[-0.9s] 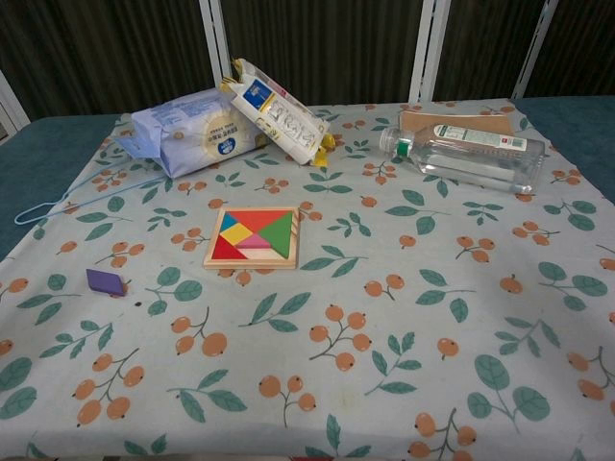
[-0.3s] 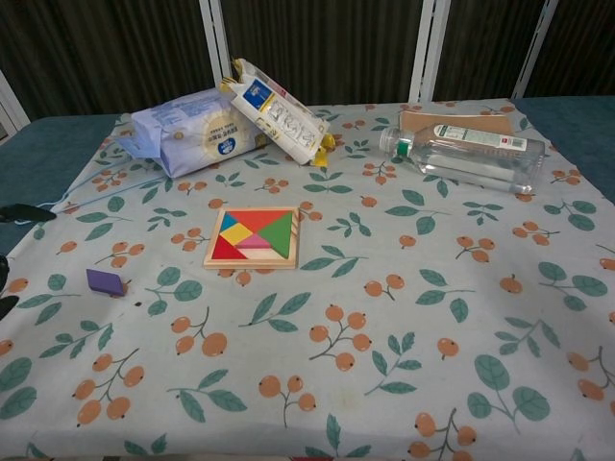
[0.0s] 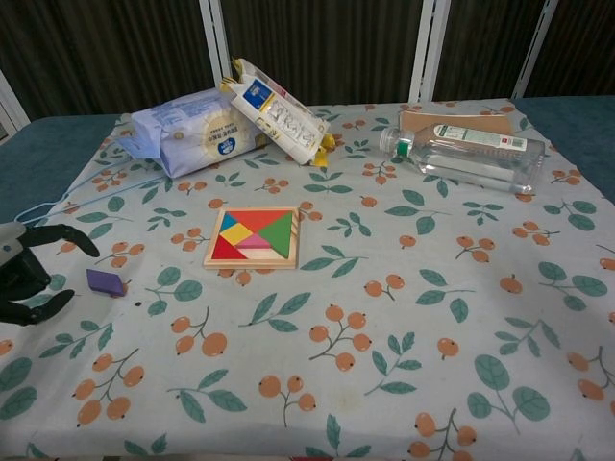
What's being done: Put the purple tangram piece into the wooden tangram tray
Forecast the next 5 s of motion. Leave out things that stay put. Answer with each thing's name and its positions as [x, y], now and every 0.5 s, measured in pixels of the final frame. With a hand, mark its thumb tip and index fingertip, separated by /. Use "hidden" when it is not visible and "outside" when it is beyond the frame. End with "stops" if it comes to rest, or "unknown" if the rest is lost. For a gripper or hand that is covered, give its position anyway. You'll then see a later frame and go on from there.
purple tangram piece: [106, 282] [106, 282] [106, 282] [109, 282] [146, 255] [240, 236] [263, 236] [258, 240] [253, 245] [250, 249] [250, 250]
left robot hand: [73, 292]/[98, 255] [98, 289]/[116, 260] [90, 293]/[107, 266] [101, 292]/[111, 272] [140, 267]/[146, 245] [234, 248]/[236, 227] [258, 247]/[258, 228] [253, 250]/[253, 231] [247, 255]/[247, 235] [242, 253]/[246, 223] [220, 260]/[227, 235]

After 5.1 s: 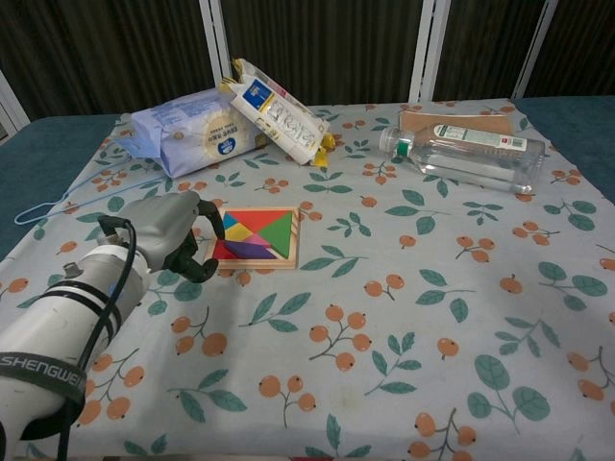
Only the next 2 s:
left robot hand: [214, 262]/[222, 239] [213, 272]/[221, 250] [226, 275]/[234, 253] [239, 278]/[247, 256] [169, 255]/[193, 195]

